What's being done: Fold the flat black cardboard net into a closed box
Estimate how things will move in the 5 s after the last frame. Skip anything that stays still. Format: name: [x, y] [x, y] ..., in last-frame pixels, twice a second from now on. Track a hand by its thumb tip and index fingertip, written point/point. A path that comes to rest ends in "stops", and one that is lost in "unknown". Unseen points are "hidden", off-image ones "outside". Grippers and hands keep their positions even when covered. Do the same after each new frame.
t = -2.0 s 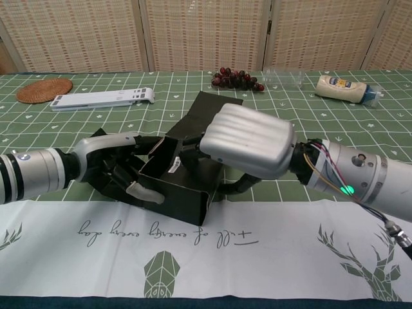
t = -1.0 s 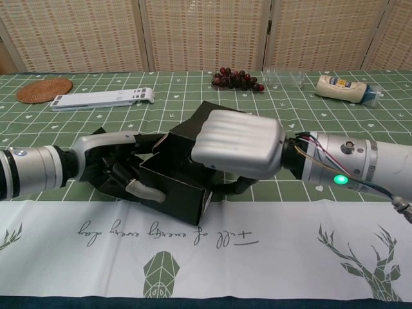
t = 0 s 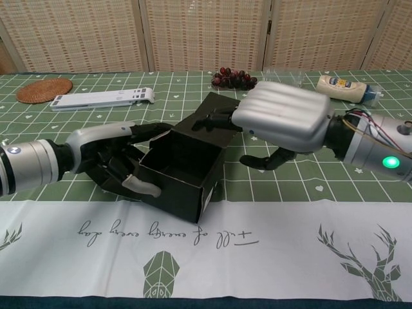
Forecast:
black cardboard box: [178, 166] [176, 167] [172, 164] [161, 158] [161, 158] [161, 158] [160, 151] [167, 119] [191, 85] [186, 82] [172, 90]
left robot hand: [158, 192]/[173, 127] [136, 182]/[155, 117] [121, 167]/[139, 99] [113, 164]/[131, 96] [117, 166]/[135, 97] [116, 163]/[134, 94] [106, 155]/[121, 84] [92, 131]/[92, 59] [61, 125]/[45, 54] [86, 117]/[48, 56] [97, 97]/[69, 29]
right robot hand: [241, 160]/[193, 127] [280, 170]/[235, 137] [255, 173]/[218, 144] [231, 160]/[201, 129] [230, 189]/[212, 128] [208, 189]/[207, 131] [188, 182]/[195, 126] [186, 152]/[202, 108] [210, 114]/[231, 83] [204, 113]/[229, 85] [192, 128]/[217, 94]

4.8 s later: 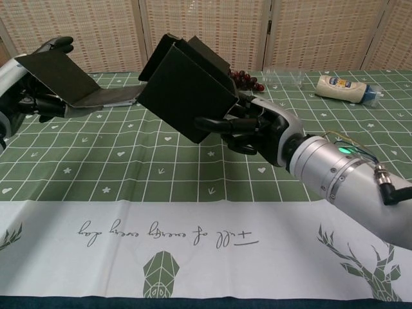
black cardboard box: [175, 86] [167, 95] [165, 106] [170, 129] [176, 146] [182, 153] [183, 156] [181, 157] [181, 160] [182, 161] [190, 153]
left robot hand: [101, 106]/[72, 40] [91, 84]/[65, 12] [91, 94]/[78, 15] [116, 121]/[118, 59] [138, 141]/[152, 96] [152, 151]/[171, 120] [152, 158]/[174, 134] [148, 153]/[170, 141] [148, 149]/[167, 142] [148, 148]/[166, 142] [148, 171]/[177, 126]
right robot hand: [196, 122]/[221, 92] [187, 137]/[210, 96] [183, 148]/[206, 102] [186, 169]/[206, 120] [190, 184]/[207, 133] [193, 193]/[209, 141] [196, 195]/[208, 139] [194, 196]/[206, 140] [195, 199]/[207, 142] [196, 200]/[208, 142] [204, 189]/[217, 134]

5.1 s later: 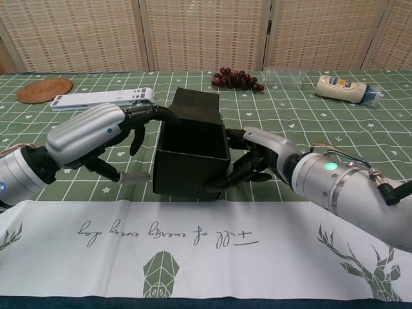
black cardboard box: [192, 151] [202, 138] [189, 146] [203, 151] [203, 153] [204, 156] [204, 156] [204, 156] [205, 156] [207, 156] [207, 151]
left robot hand: [149, 176]/[180, 123] [136, 164]/[158, 84] [115, 145]/[127, 62] [113, 149]/[120, 70] [112, 153]/[118, 77] [119, 174]/[129, 107] [142, 194]/[145, 131] [169, 194]/[163, 138] [183, 189]/[175, 136] [191, 185]/[180, 136] [191, 177]/[179, 131]
right robot hand: [206, 187]/[220, 133] [216, 177]/[227, 124] [203, 183]/[213, 126] [221, 189]/[225, 127] [233, 191]/[227, 126] [254, 161]/[248, 96] [281, 122]/[279, 53] [291, 120]/[289, 51] [297, 125]/[295, 57] [299, 128]/[297, 61] [296, 136]/[295, 71]

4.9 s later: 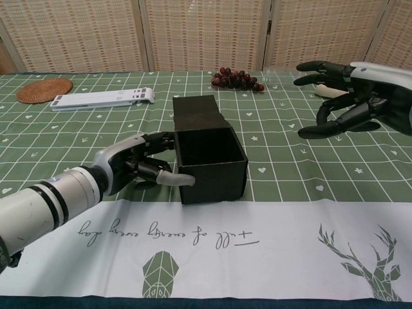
black cardboard box: [209, 154] [202, 136] [211, 127] [220, 126] [204, 151] [182, 153] [183, 155] [184, 159] [183, 153] [183, 151] [185, 150]
left robot hand: [193, 181]/[181, 135] [180, 161]/[172, 115] [181, 154]/[176, 98] [189, 173]/[187, 116] [180, 173]/[175, 123] [156, 163]/[156, 115] [145, 161]/[139, 112] [120, 139]/[110, 92] [105, 120]/[94, 77] [102, 116]/[92, 73] [95, 117]/[87, 66]
right robot hand: [299, 133]/[297, 67] [285, 145]/[286, 88] [250, 131]/[237, 81] [238, 100]/[227, 55] [178, 95]/[192, 50] [179, 125]/[174, 66] [178, 140]/[163, 81] [194, 159]/[162, 106] [200, 158]/[171, 120] [202, 158]/[178, 127] [212, 146]/[188, 113]

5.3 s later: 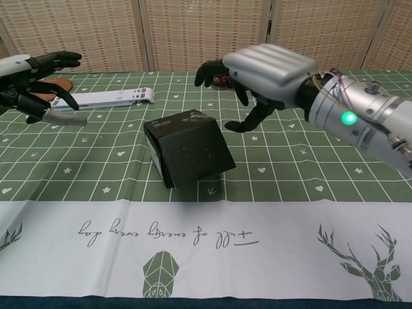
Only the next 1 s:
left robot hand: [86, 121]/[80, 56] [15, 135]/[19, 56] outside
right robot hand: [227, 126]/[197, 84] [352, 96]/[323, 55] outside

